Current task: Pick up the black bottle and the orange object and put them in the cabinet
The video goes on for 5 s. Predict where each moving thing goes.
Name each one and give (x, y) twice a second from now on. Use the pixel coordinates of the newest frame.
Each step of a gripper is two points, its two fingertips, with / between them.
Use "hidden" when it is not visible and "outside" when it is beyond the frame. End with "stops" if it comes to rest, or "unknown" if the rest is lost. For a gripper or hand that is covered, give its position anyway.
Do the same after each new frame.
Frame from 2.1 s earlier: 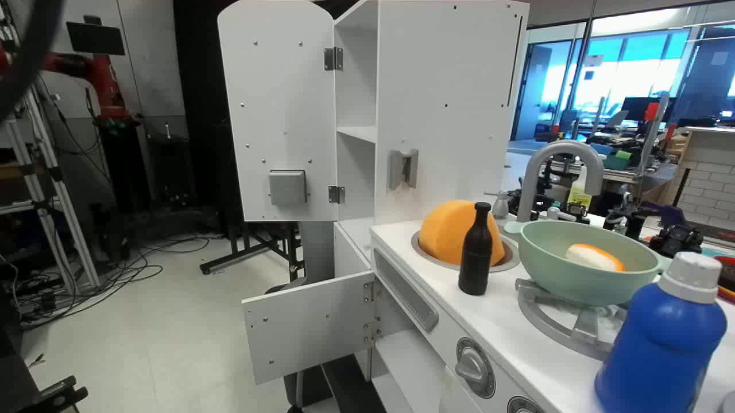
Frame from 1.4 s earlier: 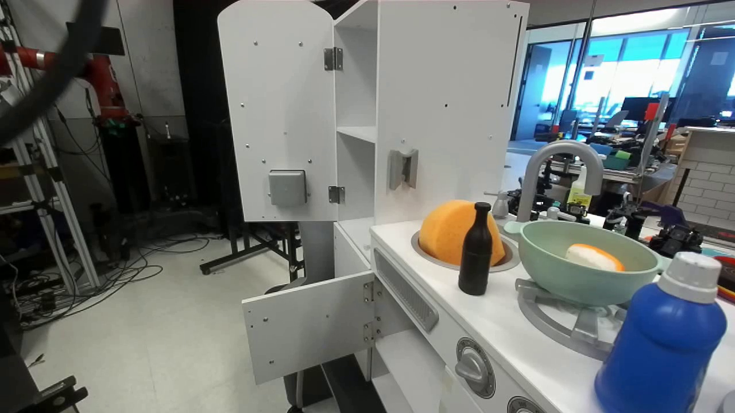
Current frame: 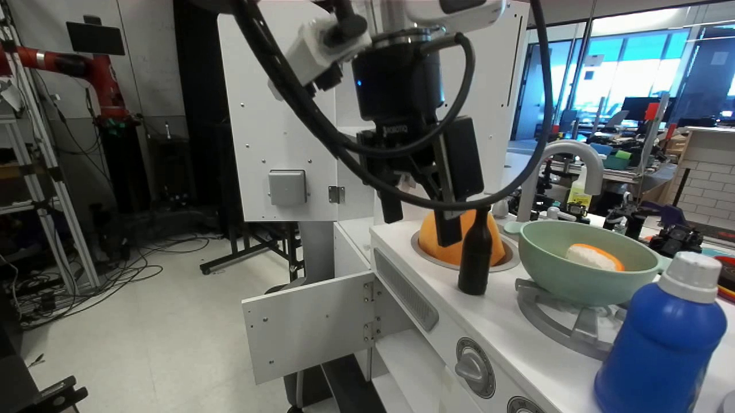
black bottle: (475, 252) (475, 252) (474, 250) (471, 247) (468, 247) (426, 240) (331, 256) (249, 342) (309, 366) (379, 386) (411, 390)
gripper: (450, 241)/(397, 222) (497, 280)/(445, 257) (508, 274)/(458, 254) (503, 273)/(463, 258) (490, 273)/(472, 266) (453, 266)/(435, 260) (335, 277)/(316, 272) (265, 368)/(248, 360) outside (398, 404)/(386, 397) (433, 396)/(421, 393)

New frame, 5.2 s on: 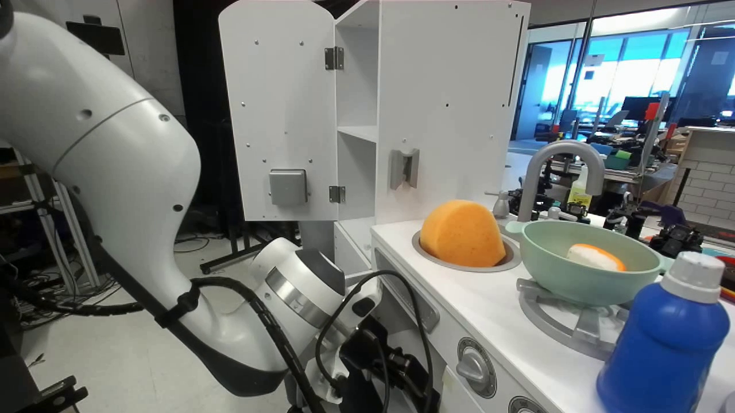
black bottle: (420, 390) (441, 376) (452, 376) hidden hidden hidden (455, 381) hidden hidden (455, 381) (455, 381)
gripper: (434, 396)/(422, 394) (453, 381)/(441, 380) (467, 377)/(444, 377) (463, 379)/(432, 378) (418, 380)/(383, 381) (382, 359)/(341, 357) (404, 275)/(360, 266) (423, 181)/(387, 172) (462, 165)/(425, 165) (482, 210)/(443, 211) (497, 241)/(459, 238)

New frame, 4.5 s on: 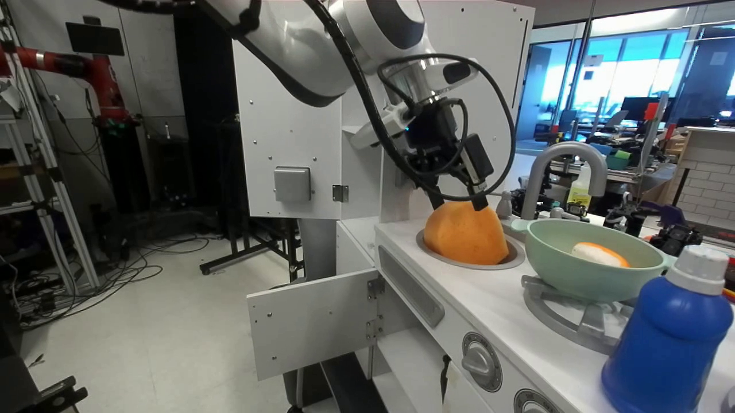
large orange sponge: (464, 235) (465, 235) (466, 235) (468, 225) (475, 196) (454, 173) (380, 189) (297, 263) (261, 371) (321, 389) (349, 385)
gripper: (480, 207)/(442, 208) (497, 241)/(457, 237) (491, 243)/(472, 241) (487, 233)/(481, 233) (498, 192)/(490, 192) (481, 167)/(473, 168) (412, 173)/(404, 174) (304, 261)/(296, 263) (293, 354)/(285, 356) (346, 374)/(340, 375) (363, 372)/(358, 373)

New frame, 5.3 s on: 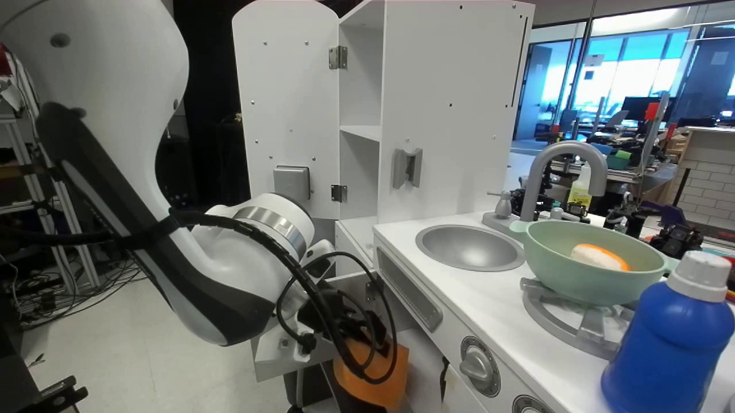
large orange sponge: (371, 373) (392, 371) (411, 370) (418, 371) (425, 372) (431, 373) (431, 373) (429, 374) (424, 376) stops
gripper: (386, 349)/(382, 350) (414, 337)/(409, 337) (423, 350)/(419, 350) (433, 352)/(429, 352) (447, 354)/(443, 354) (459, 351)/(452, 352) (464, 348)/(441, 350) (461, 349)/(432, 351) (451, 360)/(421, 361) (442, 357)/(413, 359) (434, 343)/(405, 345)

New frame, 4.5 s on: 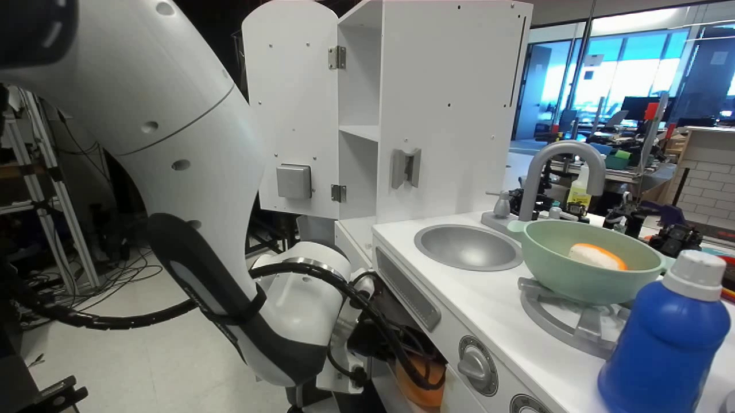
gripper: (442, 356)/(413, 359) (433, 343)/(405, 345) (415, 341)/(388, 341) (391, 341)/(366, 341) (368, 299)/(343, 301) (323, 210)/(296, 216) (279, 221)/(247, 222) (266, 226)/(231, 220) (280, 231)/(247, 222) (281, 274)/(250, 265) (302, 304)/(271, 294)

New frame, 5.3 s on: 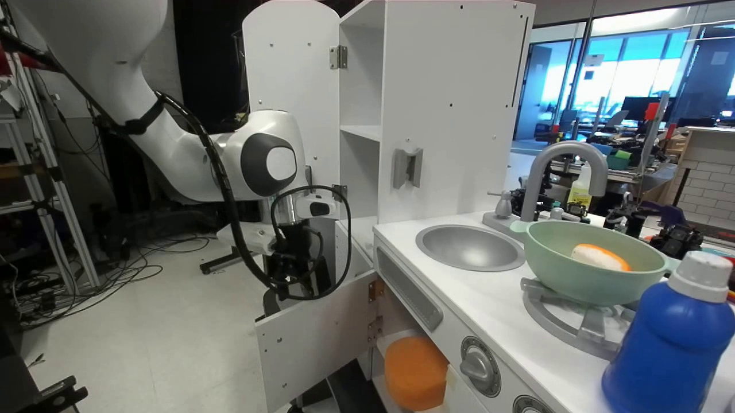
small rectangular white cabinet door: (317, 338) (349, 358) (365, 360) (380, 361) (395, 362) (410, 357) stops
gripper: (316, 310)/(285, 300) (343, 337)/(312, 323) (347, 366)/(319, 348) (357, 365)/(332, 345) (395, 370)/(371, 344) (433, 405)/(408, 369) outside/(420, 395) (379, 410)/(351, 379) (313, 411)/(272, 384) (267, 353)/(210, 338) (242, 270)/(180, 261)

